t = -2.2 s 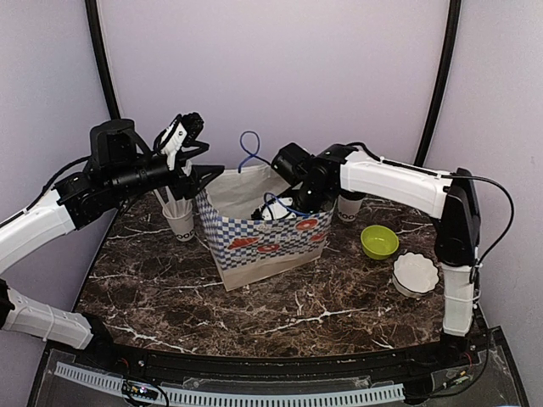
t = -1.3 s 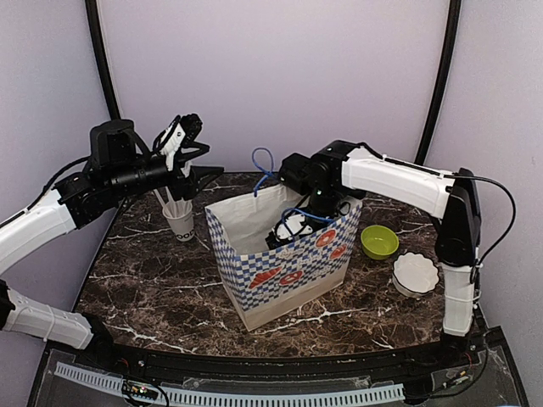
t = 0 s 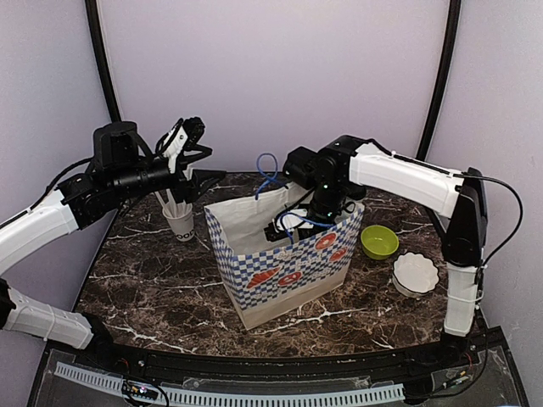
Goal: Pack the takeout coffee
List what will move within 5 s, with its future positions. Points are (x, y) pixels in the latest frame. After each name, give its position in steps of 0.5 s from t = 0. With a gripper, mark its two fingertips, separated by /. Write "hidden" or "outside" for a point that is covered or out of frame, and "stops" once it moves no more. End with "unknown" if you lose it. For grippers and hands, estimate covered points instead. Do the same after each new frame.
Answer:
blue checkered paper bag: (283, 254) (283, 254) (285, 249) (290, 242) (296, 256) (304, 278) (306, 286) (286, 256) (279, 246) stops
white coffee cup with black lid: hidden hidden hidden (350, 201) (350, 201) (350, 201) (350, 201) (350, 201) (350, 201) (350, 201) (360, 189)
robot's left gripper: (211, 152)/(224, 175) (235, 152)/(244, 175) (272, 174)/(278, 191) (281, 178)/(282, 178) (302, 201)/(302, 202) (316, 241)/(316, 242) (315, 240)/(315, 241) (282, 185)/(282, 186) (271, 166)/(281, 185) (263, 152)/(274, 170) (257, 150)/(268, 169)
robot's right gripper: (313, 265)/(303, 239) (312, 249)/(300, 218) (344, 200)/(336, 164) (375, 166)/(379, 140) (371, 169)/(382, 147) (371, 176)/(383, 154) (369, 177)/(383, 156) (352, 185)/(370, 172) (347, 189)/(366, 177) (346, 192)/(361, 183) (351, 187)/(365, 178)

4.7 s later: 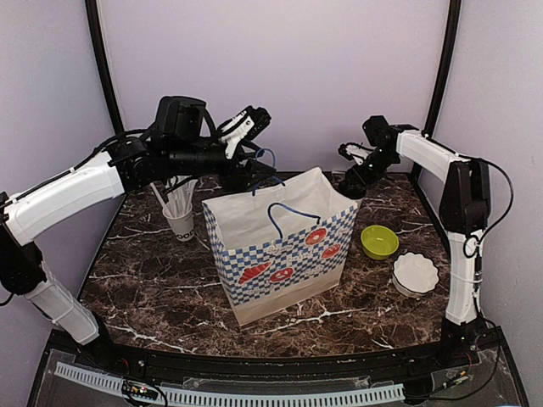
white coffee cup with black lid: (350, 201) (365, 183) (386, 257) (337, 296) (315, 311) (312, 313) (312, 313) (312, 313) (312, 313) (312, 303) (313, 278)
robot's left gripper: (263, 154)/(274, 173) (250, 141)/(263, 161) (239, 125)/(256, 149) (232, 131)/(249, 152) (215, 143)/(230, 162) (285, 195)/(287, 238) (332, 276)/(324, 318) (325, 274)/(321, 312) (320, 283)/(316, 319) (317, 289)/(312, 322) (319, 290)/(314, 320)
robot's right gripper: (347, 190)/(360, 183) (362, 174)/(377, 164) (390, 254)/(393, 232) (348, 299)/(337, 272) (325, 321)/(309, 288) (354, 292)/(339, 252) (380, 275)/(376, 241) (381, 274)/(377, 240) (381, 275)/(377, 242) (380, 276)/(376, 243) (380, 251)/(376, 217)

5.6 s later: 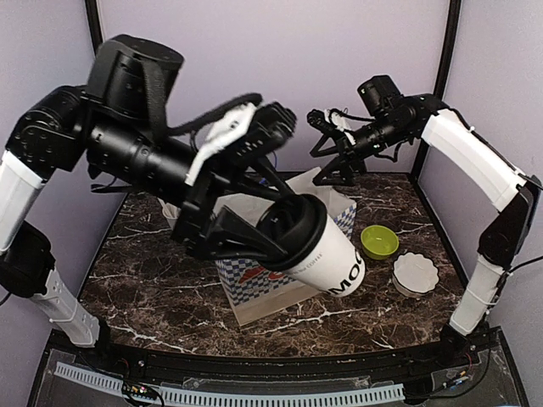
blue checkered paper bag: (279, 246) (280, 247) (281, 247) (293, 249) (298, 263) (303, 276) (305, 284) (305, 287) (302, 296) (296, 303) (295, 304)
white coffee cup with black lid: (313, 247) (226, 144) (231, 172) (257, 224) hidden hidden hidden hidden hidden hidden hidden
white coffee cup with black lid: hidden hidden hidden (312, 266) (315, 273) (317, 279) (319, 283) (319, 285) (319, 290) (318, 297) (317, 299)
robot's left gripper: (292, 200)/(282, 254) (188, 114)/(200, 154) (204, 146)/(222, 182) (246, 200)/(258, 236) (267, 245)/(272, 286) (270, 268)/(276, 308) (266, 272)/(271, 309) (270, 268)/(274, 305) (264, 273)/(266, 309) (269, 279)/(266, 313) (269, 280)/(263, 314)
robot's right gripper: (314, 183)/(312, 155) (276, 187)/(275, 164) (280, 183)/(280, 183) (296, 189)/(296, 188) (301, 196)/(301, 196) (322, 198)/(314, 177) (339, 183)/(337, 168) (341, 203)/(338, 191) (349, 218)/(343, 203) stops

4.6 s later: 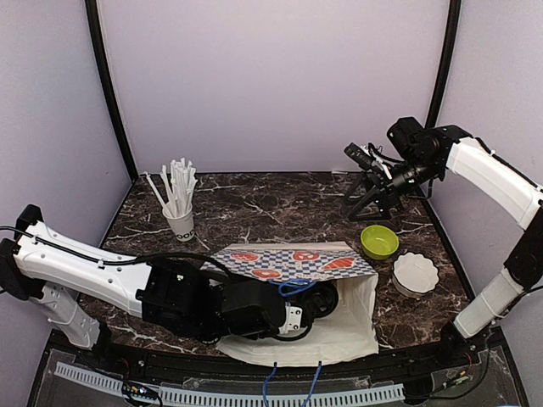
blue checkered paper bag: (295, 304) (295, 304) (291, 302) (288, 292) (283, 289) (282, 280) (292, 261) (300, 251) (308, 240) (309, 240) (311, 252)
white coffee cup with black lid: (318, 298) (317, 299) (315, 298) (313, 290) (312, 289) (310, 285) (312, 272) hidden hidden hidden (327, 273)
brown cardboard cup carrier: hidden hidden hidden (294, 282) (294, 282) (294, 278) (297, 270) hidden hidden hidden hidden
robot's left gripper: (269, 279)/(266, 313) (269, 281)/(263, 315) (264, 278)/(256, 310) (267, 264)/(260, 296) (271, 262)/(265, 293) (271, 258)/(265, 289) (280, 239)/(276, 270) (294, 228)/(294, 255) (293, 226)/(296, 250) (292, 229)/(297, 252) (290, 241)/(294, 265)
robot's right gripper: (350, 218)/(343, 203) (345, 213)/(341, 200) (340, 213)/(338, 202) (339, 211)/(338, 200) (339, 209)/(340, 200) (339, 211)/(339, 201) (342, 214)/(343, 206) (352, 216)/(353, 208) (361, 212)/(364, 206) (356, 211)/(362, 208) (355, 212)/(361, 209)

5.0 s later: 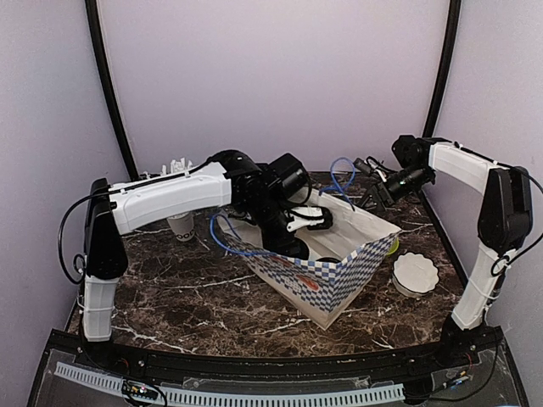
blue checkered paper bag: (311, 253) (304, 247) stops
white wrapped straw: (166, 204) (166, 204) (166, 204) (166, 204) (166, 204) (166, 204) (166, 204) (157, 182) (156, 117) (272, 168) (282, 232)
robot's left gripper: (290, 239)/(295, 264) (294, 205)/(303, 243) (271, 130)/(291, 173) (162, 149)/(184, 156) (128, 173)/(143, 170) (143, 175)/(153, 172) (146, 175)/(151, 174) (140, 153)/(141, 153) (110, 79)/(110, 79) (237, 114)/(238, 114) (237, 141)/(255, 143)
robot's right gripper: (355, 212)/(361, 209) (356, 211)/(362, 208) (360, 182)/(364, 177) (353, 170)/(354, 162) (348, 174)/(349, 165) (347, 177)/(349, 168) (347, 177)/(349, 168) (347, 177)/(349, 168) (345, 178)/(348, 169) (347, 179)/(352, 170) (348, 179)/(354, 169)

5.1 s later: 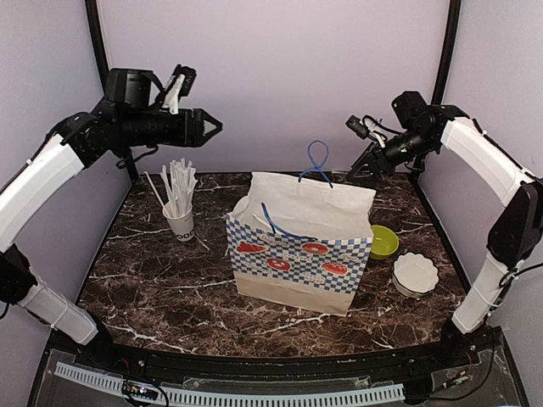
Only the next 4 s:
white wrapped straw: (163, 203) (163, 203) (163, 203) (153, 178) (179, 164) (266, 171) (299, 212) (295, 210) (294, 209)
robot's left gripper: (201, 127)/(220, 127) (123, 171)/(143, 168) (136, 177)/(150, 173) (147, 168)/(147, 168) (110, 85)/(110, 85) (230, 107)/(230, 106) (269, 157)/(287, 158) (194, 120)/(222, 125) (169, 143)/(198, 150)
robot's right gripper: (348, 179)/(354, 169) (348, 180)/(353, 170) (348, 183)/(354, 174) (348, 185)/(354, 175) (348, 185)/(354, 175) (348, 185)/(354, 175) (356, 168)/(359, 155) (336, 182)/(336, 170) (323, 187)/(324, 174)

